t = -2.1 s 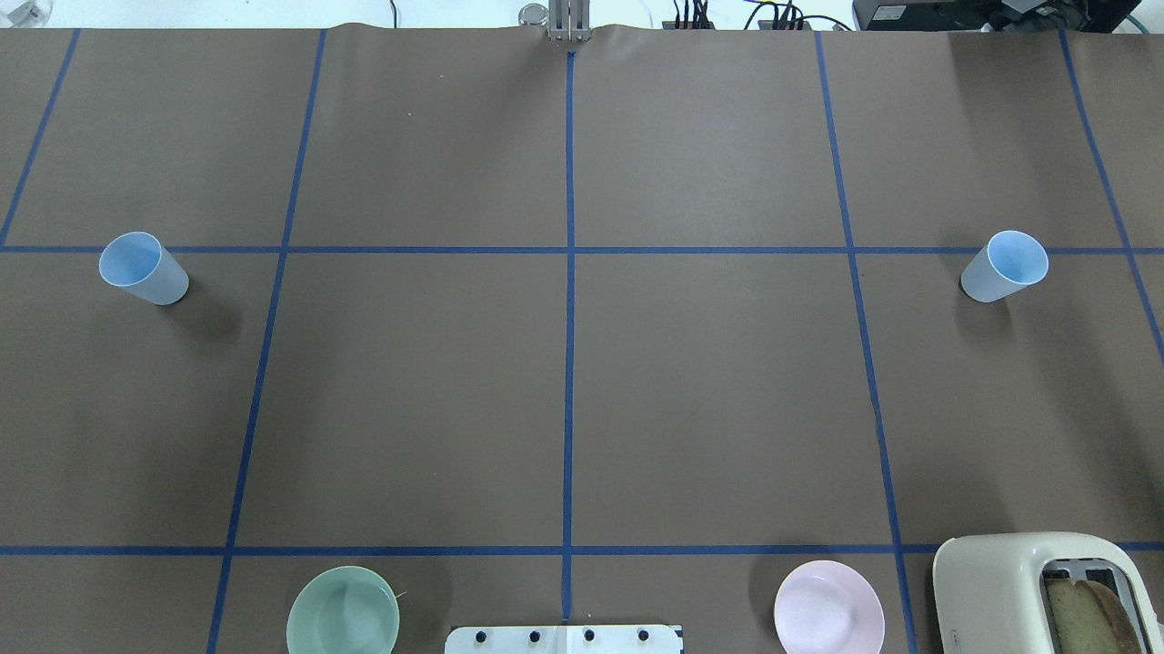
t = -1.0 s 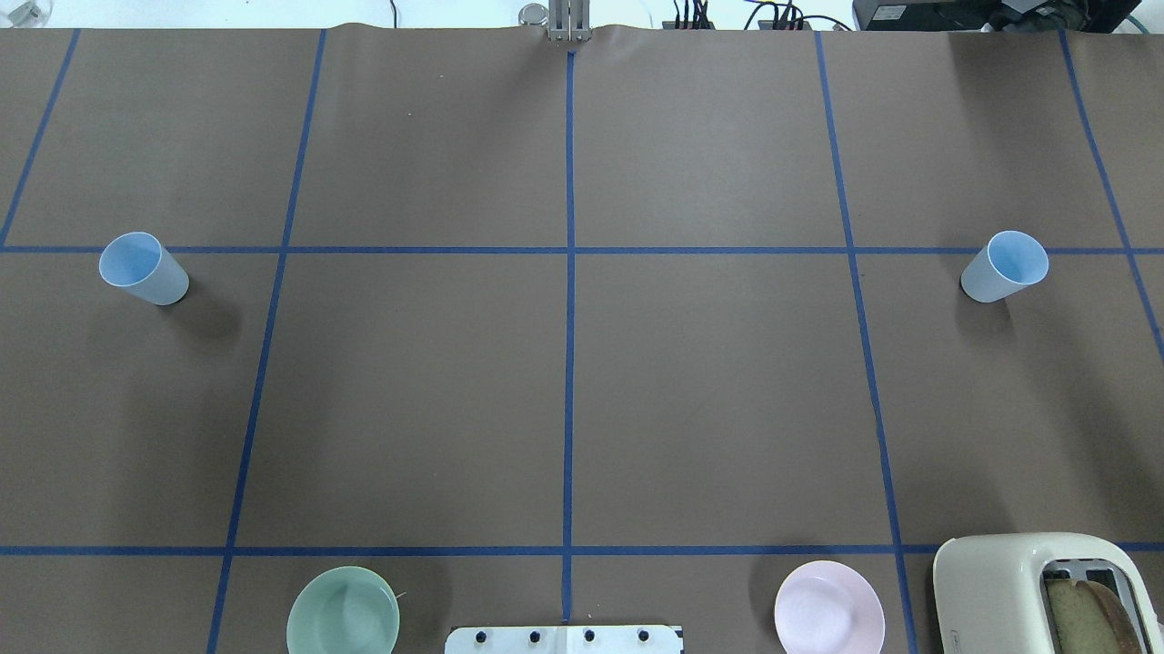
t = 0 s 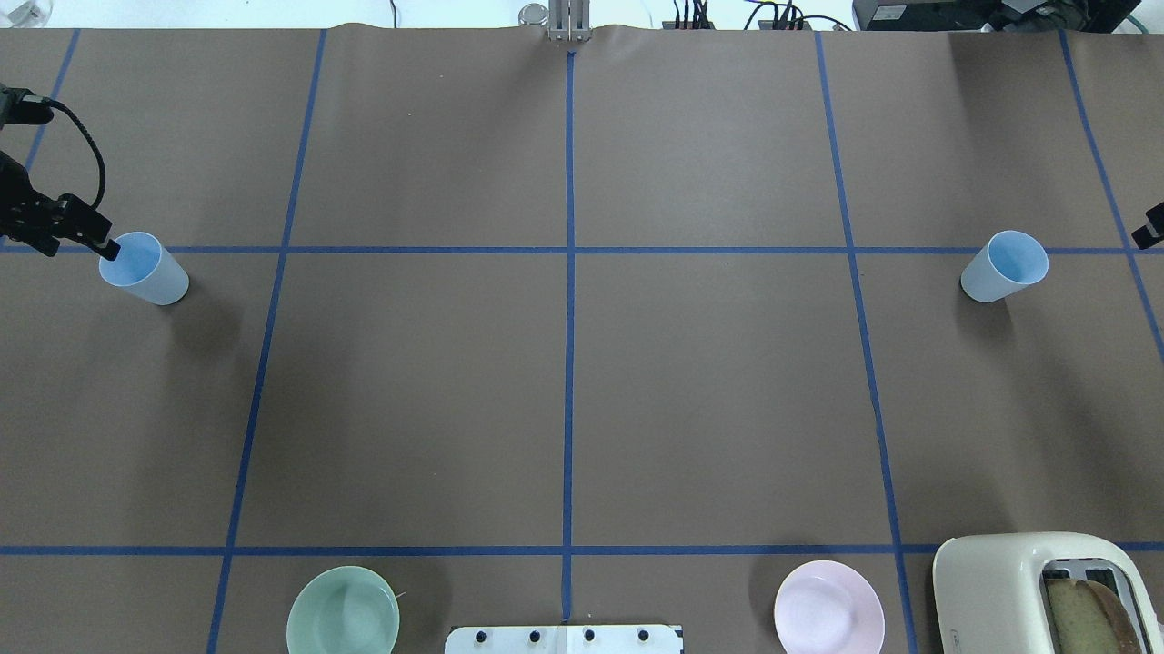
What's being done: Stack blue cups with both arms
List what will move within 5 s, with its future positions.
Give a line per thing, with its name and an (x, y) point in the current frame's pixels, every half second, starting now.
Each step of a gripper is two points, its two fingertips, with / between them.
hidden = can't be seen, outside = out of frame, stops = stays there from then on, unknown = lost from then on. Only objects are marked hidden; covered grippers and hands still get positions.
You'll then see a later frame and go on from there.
light blue cup: (144, 269) (144, 269) (149, 267) (156, 265) (204, 220) (350, 243) (469, 275) (538, 284) (563, 299) (567, 309) (568, 317)
robot's left gripper: (56, 248)/(114, 253) (84, 259)/(132, 263) (101, 263)/(139, 266) (128, 263)/(130, 263) (177, 223)/(179, 223) (320, 245)/(322, 244) (443, 281)/(446, 281) (514, 289)/(516, 288) (536, 303)/(538, 303) (538, 312)/(540, 311) (540, 321)/(542, 321)
robot's right gripper: (1140, 241)/outside (1140, 242)/outside (1140, 242)/outside (1138, 242)/outside (1127, 250)/outside (1107, 265)/outside (1081, 253)/(1141, 237) (1059, 238)/(1118, 222) (1043, 234)/(1099, 219) (1032, 241)/(1087, 226) (1026, 250)/(1079, 234)

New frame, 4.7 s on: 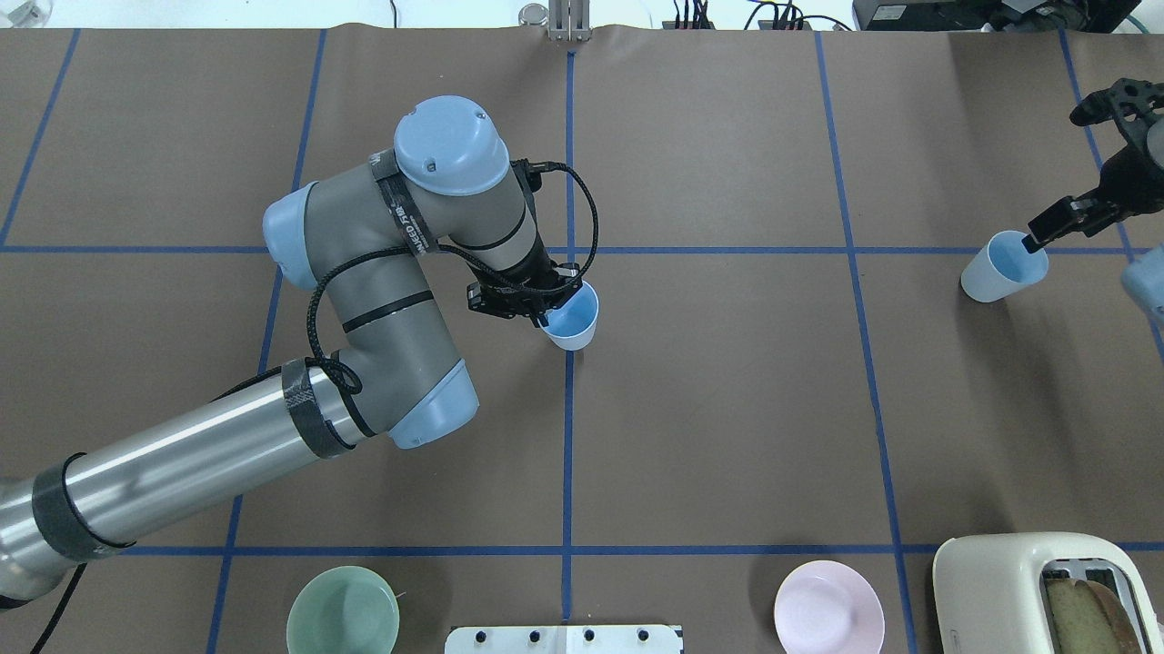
light blue cup: (1004, 265) (1004, 265) (1004, 265) (1004, 265) (1004, 265) (1003, 266) (1000, 264) (980, 240) (916, 217) (823, 222) (718, 244)
robot's left gripper: (540, 317)/(542, 316) (539, 322)/(541, 322) (539, 324)/(543, 323) (519, 321)/(570, 312) (493, 290)/(561, 276) (439, 273)/(507, 260) (392, 253)/(459, 241) (325, 216)/(391, 206) (230, 177)/(295, 177) (128, 170)/(189, 183) (60, 173)/(115, 193)
robot's right gripper: (1029, 245)/(1083, 230) (1023, 252)/(1077, 236) (1015, 260)/(1066, 244) (1010, 263)/(1056, 247) (1010, 267)/(1045, 255) (1014, 265)/(1034, 258) (1022, 260)/(1024, 260) (1004, 237)/(1006, 237) (950, 211)/(952, 211) (847, 219)/(849, 218) (743, 246)/(745, 246)

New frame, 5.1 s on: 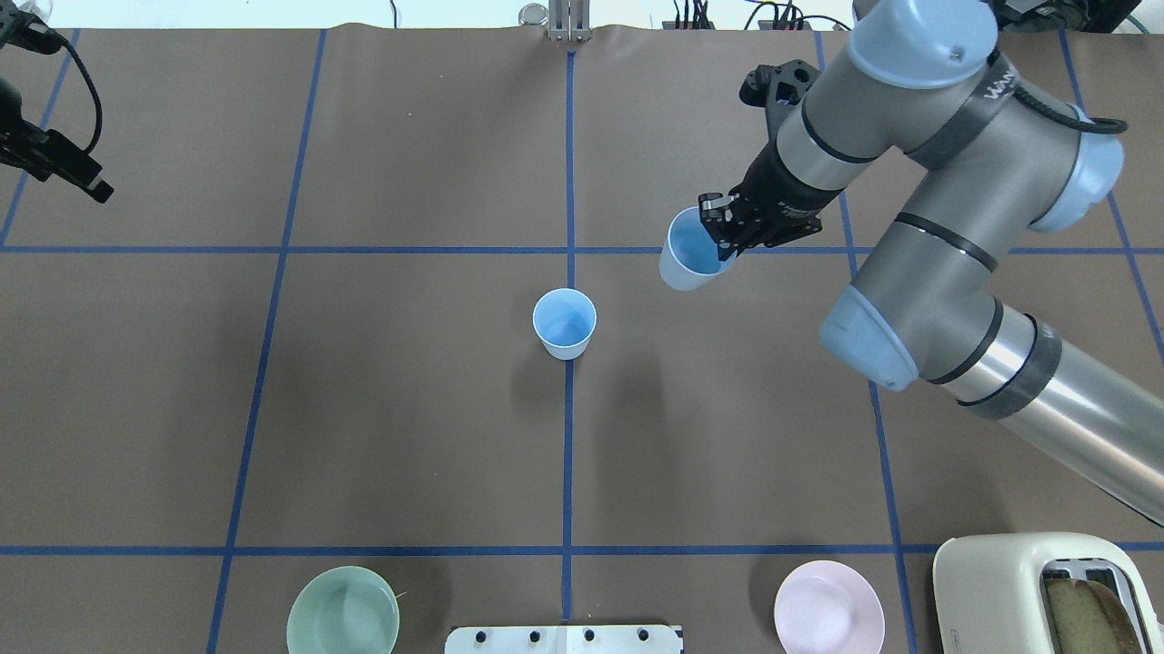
light blue cup: (697, 249) (626, 297) (593, 316) (581, 311) (569, 305) (566, 290) (558, 285) (561, 287) (562, 289) (562, 317) (563, 321)
robot's left gripper: (51, 175)/(105, 195) (30, 182)/(84, 203) stops
robot's right gripper: (723, 254)/(725, 255) (653, 302)/(655, 302) (623, 318)/(626, 318) (605, 310)/(607, 310) (600, 302)/(602, 302) (594, 288)/(596, 288) (589, 285)/(591, 285) (594, 287)/(596, 287) (593, 288)/(595, 288) (583, 291)/(605, 289) (562, 287)/(624, 282)

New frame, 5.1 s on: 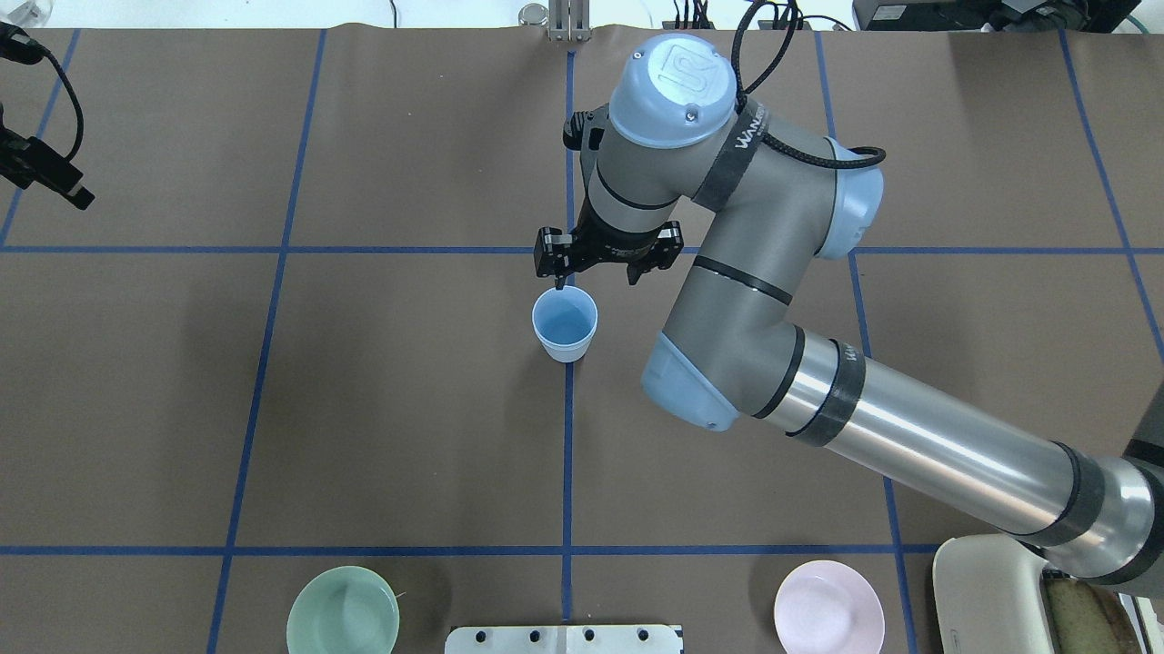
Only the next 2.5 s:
robot's left gripper: (31, 182)/(85, 202) (13, 159)/(69, 179) outside/(20, 178) outside outside outside
robot's right gripper: (564, 282)/(630, 277) (679, 207)/(752, 206) (839, 134)/(915, 134) (1057, 162)/(1137, 164) outside outside

